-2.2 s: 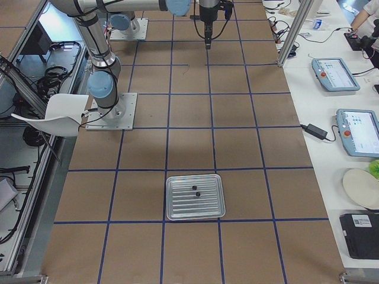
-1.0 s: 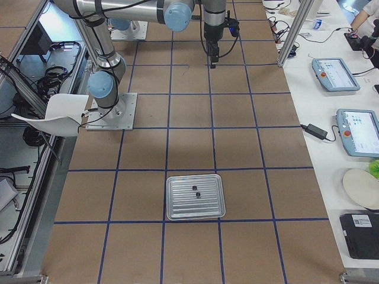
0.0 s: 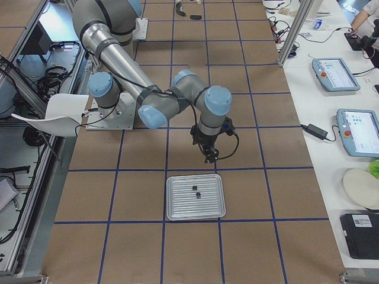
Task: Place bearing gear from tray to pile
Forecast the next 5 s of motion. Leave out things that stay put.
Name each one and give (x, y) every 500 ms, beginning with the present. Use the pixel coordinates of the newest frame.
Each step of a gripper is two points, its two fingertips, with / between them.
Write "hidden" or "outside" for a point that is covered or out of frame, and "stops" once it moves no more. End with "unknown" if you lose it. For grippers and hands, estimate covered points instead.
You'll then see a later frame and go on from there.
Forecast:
small black bearing gear: (198, 195) (198, 195) (198, 195) hidden hidden hidden hidden hidden hidden (221, 122) (216, 106)
robot's right gripper: (195, 147)/(206, 164) (189, 180)/(205, 192) (193, 188)/(212, 193) (193, 190)/(211, 193) (190, 194)/(207, 196) (192, 196)/(204, 198) (193, 196)/(201, 198) (195, 196)/(200, 197) (199, 180)/(204, 182) (216, 131)/(220, 134) (217, 88)/(220, 91)

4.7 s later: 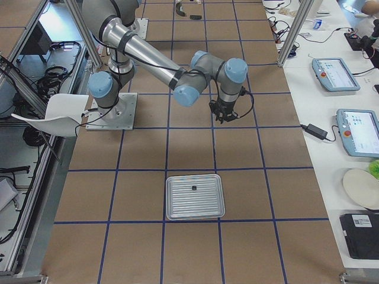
small black bearing gear: (221, 122) (213, 95) (204, 68) (200, 55) stops
robot's left gripper: outside/(191, 0) outside outside outside/(195, 0) (197, 0)/(197, 8) (201, 15)/(203, 23) (205, 29)/(210, 37) (203, 39)/(210, 47) (200, 46)/(206, 53) (196, 49)/(200, 55) (197, 51)/(199, 53)
robot's right gripper: (218, 111)/(222, 114) (214, 74)/(217, 76) (204, 53)/(205, 55) (197, 51)/(200, 56) (209, 54)/(214, 64) (220, 70)/(226, 81) (216, 106)/(224, 120) (199, 147)/(208, 163) (191, 171)/(200, 187) (192, 178)/(201, 193) (192, 180)/(200, 193)

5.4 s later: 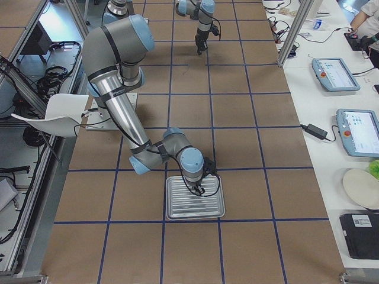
small black bearing gear: (200, 54) (203, 46) hidden hidden hidden hidden hidden hidden hidden hidden hidden
small black bearing gear: hidden hidden hidden (205, 151) (207, 113) (203, 78) (202, 70) (200, 61) stops
robot's left gripper: (198, 51)/(199, 53) (201, 45)/(202, 46) (205, 21)/(205, 23) (202, 4)/(202, 5) outside/(194, 0) (193, 2)/(193, 3) (195, 6)/(195, 7) (195, 8)/(195, 9) (197, 5)/(197, 10) (207, 4)/(208, 11) (211, 20)/(211, 27)
robot's right gripper: (193, 183)/(199, 192) (194, 186)/(197, 190) (195, 183)/(198, 187) (204, 150)/(206, 154) (208, 104)/(209, 108) (202, 73)/(202, 76) (200, 59)/(200, 62) (203, 54)/(200, 61) (210, 48)/(209, 58) (205, 41)/(204, 53) (205, 33)/(204, 45)

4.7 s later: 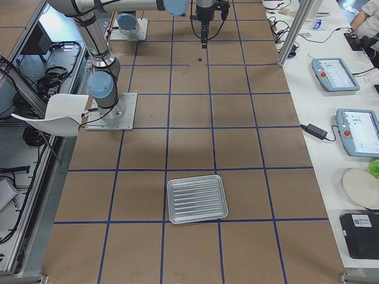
robot's left gripper: (210, 9)/(210, 16) (210, 26)/(210, 33) (204, 40)/(202, 47) (201, 47)/(199, 55) (201, 51)/(199, 58) (200, 53)/(198, 59) (200, 54)/(198, 59) (201, 56)/(199, 60) (201, 56)/(200, 58) (210, 34)/(209, 36) (212, 5)/(212, 7)

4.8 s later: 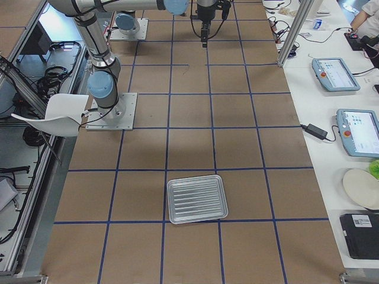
robot's left gripper: (213, 11)/(213, 13) outside outside/(204, 0) (200, 3)/(200, 4) (197, 5)/(198, 6) (197, 5)/(197, 7) (197, 3)/(197, 8) outside/(202, 1) outside outside outside

